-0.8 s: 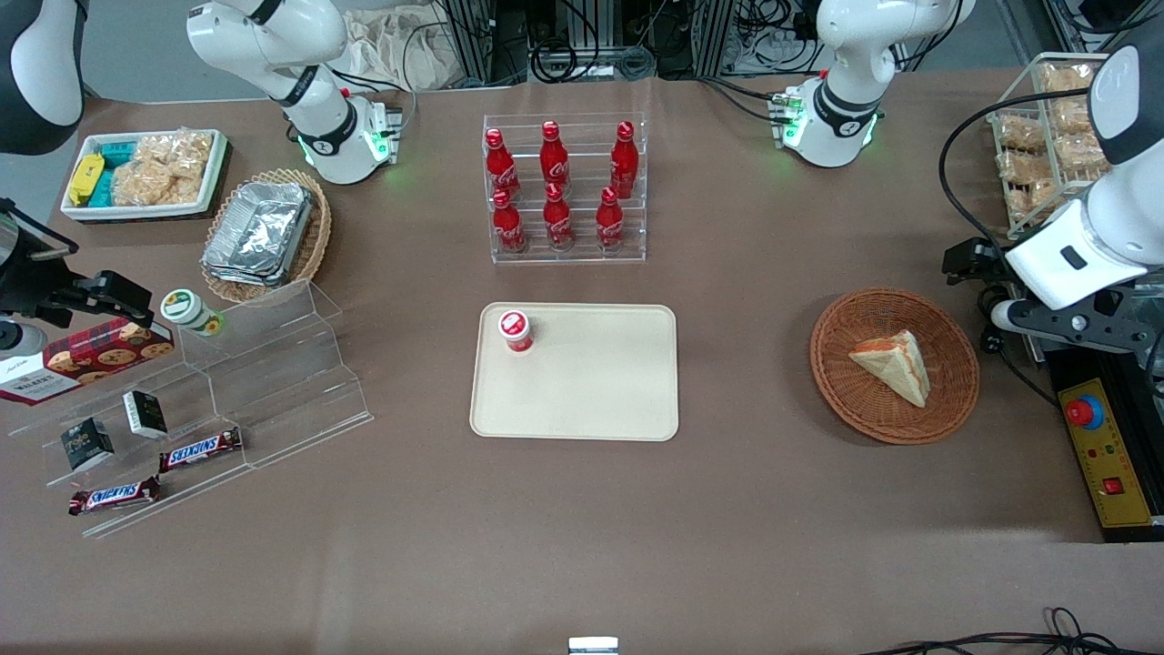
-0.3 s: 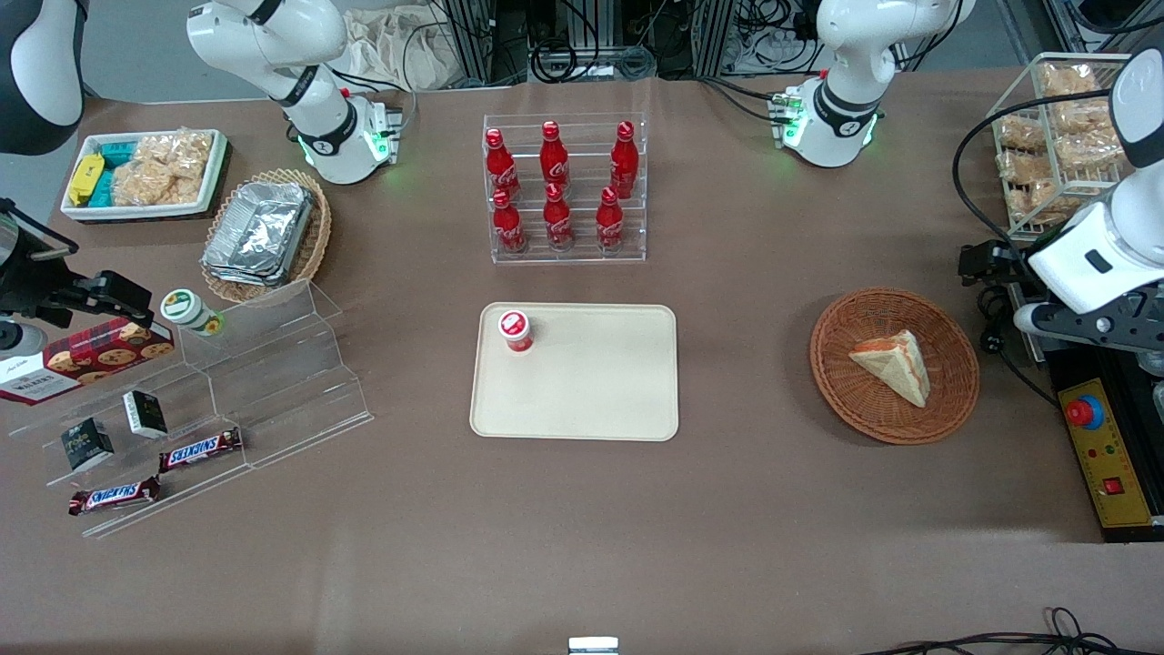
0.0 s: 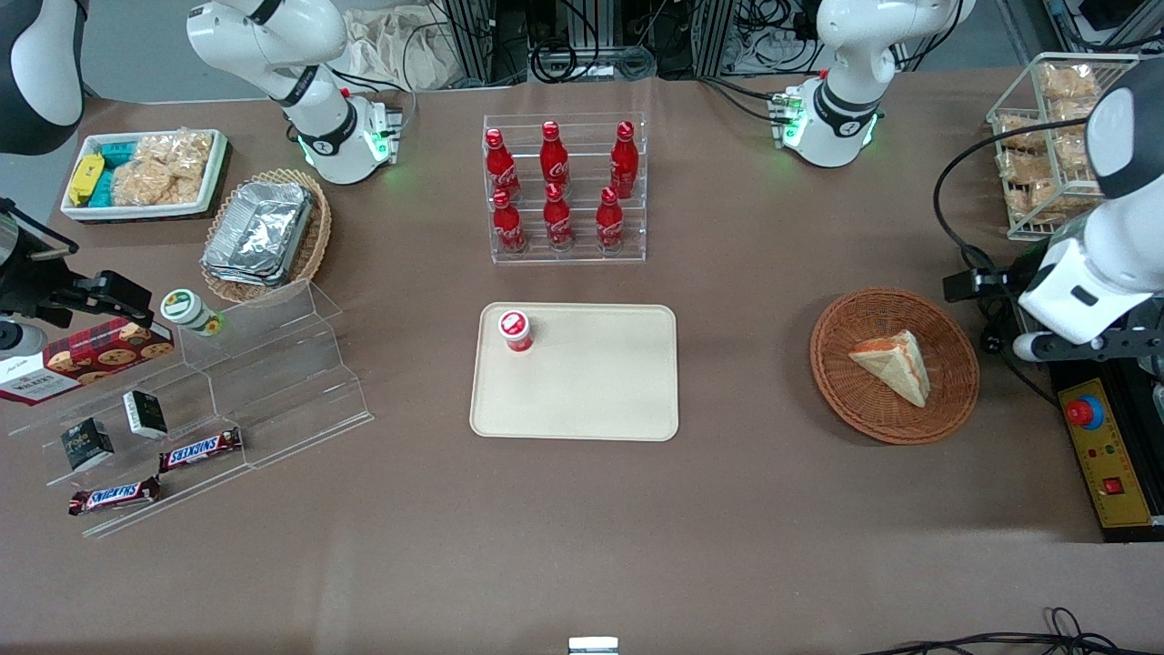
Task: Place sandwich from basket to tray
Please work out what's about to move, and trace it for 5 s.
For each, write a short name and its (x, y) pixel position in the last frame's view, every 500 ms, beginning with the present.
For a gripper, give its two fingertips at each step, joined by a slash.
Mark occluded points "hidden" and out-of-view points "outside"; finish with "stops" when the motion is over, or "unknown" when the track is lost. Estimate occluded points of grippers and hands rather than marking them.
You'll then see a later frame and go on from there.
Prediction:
triangular sandwich: (895, 366) (895, 366) (895, 366) (895, 366) (895, 366) (903, 371) (903, 373) (817, 374) (696, 375) hidden hidden
gripper: (949, 306)/(1017, 301) (923, 344)/(973, 319) (895, 373)/(926, 339) (904, 378)/(931, 342) (893, 381)/(918, 348) (900, 376)/(910, 364) (920, 376)/(928, 369) (820, 363)/(833, 360) (684, 355)/(695, 354) (647, 366)/(657, 366) (637, 366)/(661, 366)

